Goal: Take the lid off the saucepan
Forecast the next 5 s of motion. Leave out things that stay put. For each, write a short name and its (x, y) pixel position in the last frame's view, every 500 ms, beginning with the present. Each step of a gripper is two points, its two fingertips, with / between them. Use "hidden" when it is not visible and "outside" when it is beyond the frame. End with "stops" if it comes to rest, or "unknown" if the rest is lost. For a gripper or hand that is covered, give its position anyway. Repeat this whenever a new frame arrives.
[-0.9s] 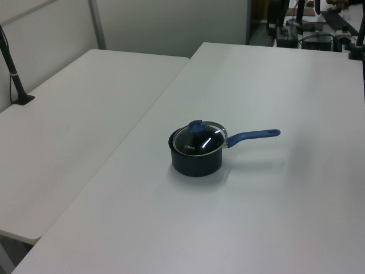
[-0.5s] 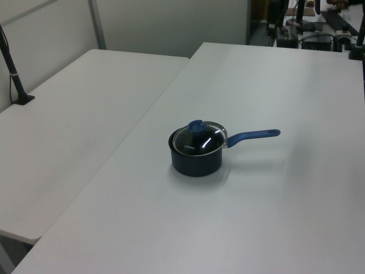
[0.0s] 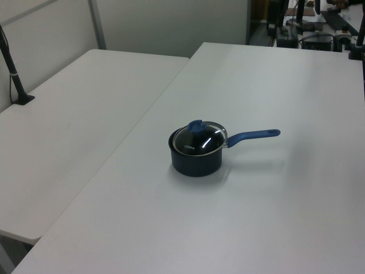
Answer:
glass lid with blue knob: (200, 138) (200, 138) (200, 138) (200, 138) (200, 138) (200, 138) (199, 138) (198, 139) (197, 135) (203, 113) (218, 94)
black robot gripper: (271, 35)/(281, 29) (272, 37)/(281, 30) (273, 39)/(281, 32) (270, 43)/(279, 35) (249, 50)/(259, 42) (218, 83)/(232, 74) (202, 115)/(216, 104) (199, 129)/(208, 122) (197, 132)/(203, 127) (204, 111)/(211, 106) (219, 92)/(226, 87)

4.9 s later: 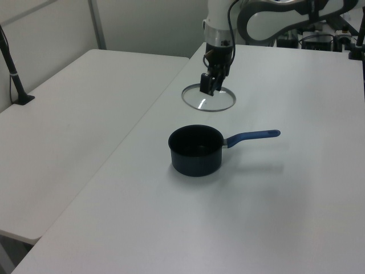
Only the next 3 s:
glass lid with blue knob: (209, 96) (245, 84) (271, 100) (273, 112) stops
black robot gripper: (211, 95)/(218, 90) (246, 82)/(251, 77) (273, 98)/(277, 93) (276, 111)/(280, 105) (276, 83)/(283, 71) (279, 43)/(288, 33) (279, 36)/(287, 26)

